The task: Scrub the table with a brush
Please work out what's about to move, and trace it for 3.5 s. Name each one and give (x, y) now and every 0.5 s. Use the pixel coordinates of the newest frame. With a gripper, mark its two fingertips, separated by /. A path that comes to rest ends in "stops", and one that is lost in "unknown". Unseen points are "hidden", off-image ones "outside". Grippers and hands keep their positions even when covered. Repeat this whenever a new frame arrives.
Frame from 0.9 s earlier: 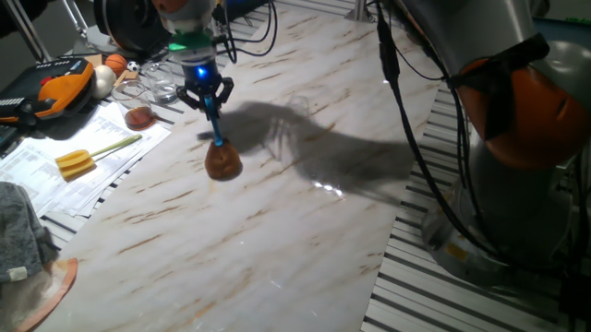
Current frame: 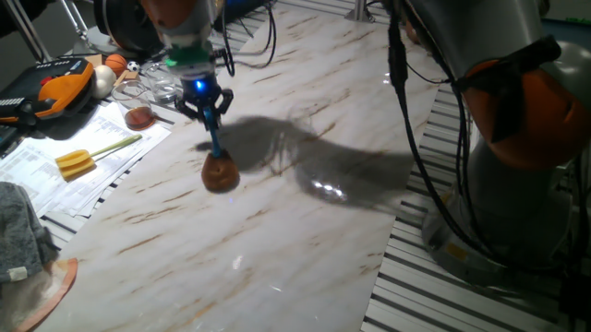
blue-handled sponge brush: (219, 164) (225, 154) (225, 163) (228, 165) (238, 154) (247, 148) stops
gripper: (208, 131)/(215, 130) (211, 117)/(217, 115) (212, 129)/(219, 127) (211, 129)/(217, 128) (216, 120)/(222, 118) (218, 119)/(227, 114) (211, 119)/(228, 108) (221, 111)/(227, 107)

